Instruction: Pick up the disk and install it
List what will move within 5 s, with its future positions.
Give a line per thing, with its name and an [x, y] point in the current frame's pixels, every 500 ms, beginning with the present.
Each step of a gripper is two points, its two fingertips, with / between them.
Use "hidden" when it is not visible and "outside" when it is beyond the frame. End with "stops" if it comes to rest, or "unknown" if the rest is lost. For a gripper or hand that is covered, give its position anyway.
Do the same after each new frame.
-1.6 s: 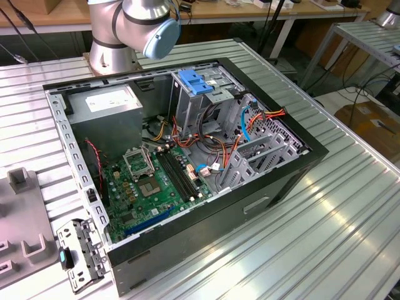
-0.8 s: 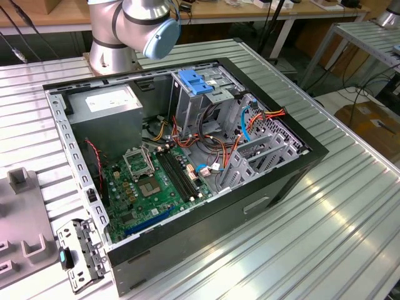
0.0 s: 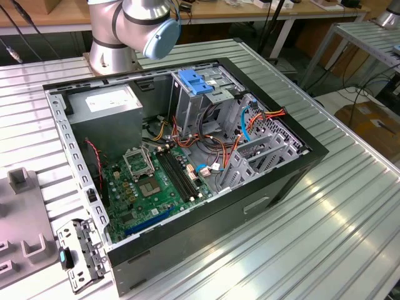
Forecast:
hard disk in blue caddy: hidden hidden hidden hidden hidden hidden hidden hidden hidden [2, 77] [3, 68]

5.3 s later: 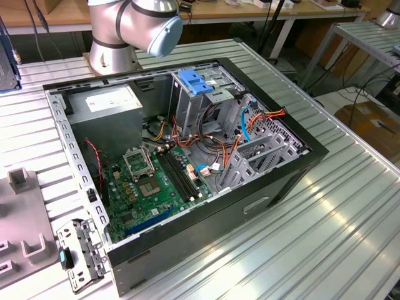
hard disk in blue caddy: [4, 62] [5, 57] [6, 51] [7, 47] [9, 43] [13, 43] [19, 43] [25, 43] [31, 43] [38, 44] [46, 45]
gripper: outside outside outside outside outside outside outside outside outside outside/[1, 28] [10, 17]/[14, 29]

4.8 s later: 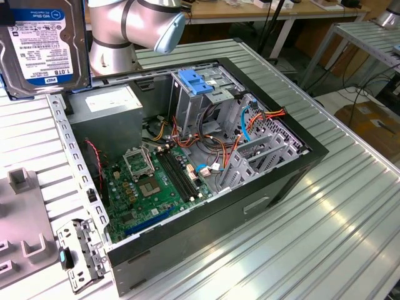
hard disk in blue caddy: [42, 44] [52, 45] [62, 46] [73, 47] [87, 48] [102, 48] [119, 47] [133, 47] [145, 46] [147, 46] [148, 46]
gripper: [6, 17]/[10, 29] [20, 17]/[25, 29] [31, 18]/[36, 29] [45, 20]/[50, 32] [62, 22]/[68, 34] [80, 22]/[87, 33] [99, 22]/[106, 33] [115, 23]/[124, 34] [126, 24]/[134, 34] [130, 24]/[139, 34] [131, 24]/[139, 34]

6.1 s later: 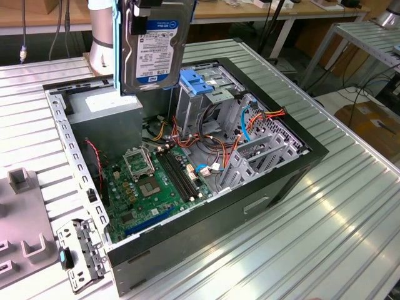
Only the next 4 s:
hard disk in blue caddy: [152, 46] [156, 49] [161, 53] [165, 57] [169, 61] [178, 67] [189, 73] [201, 78] [212, 84]
gripper: [132, 24]/[140, 34] [135, 25]/[144, 35] [139, 29]/[147, 39] [141, 34]/[150, 44] [148, 43]/[157, 54] [156, 54]/[166, 66] [167, 67]/[177, 79] [183, 68]/[194, 79] [194, 67]/[205, 78]

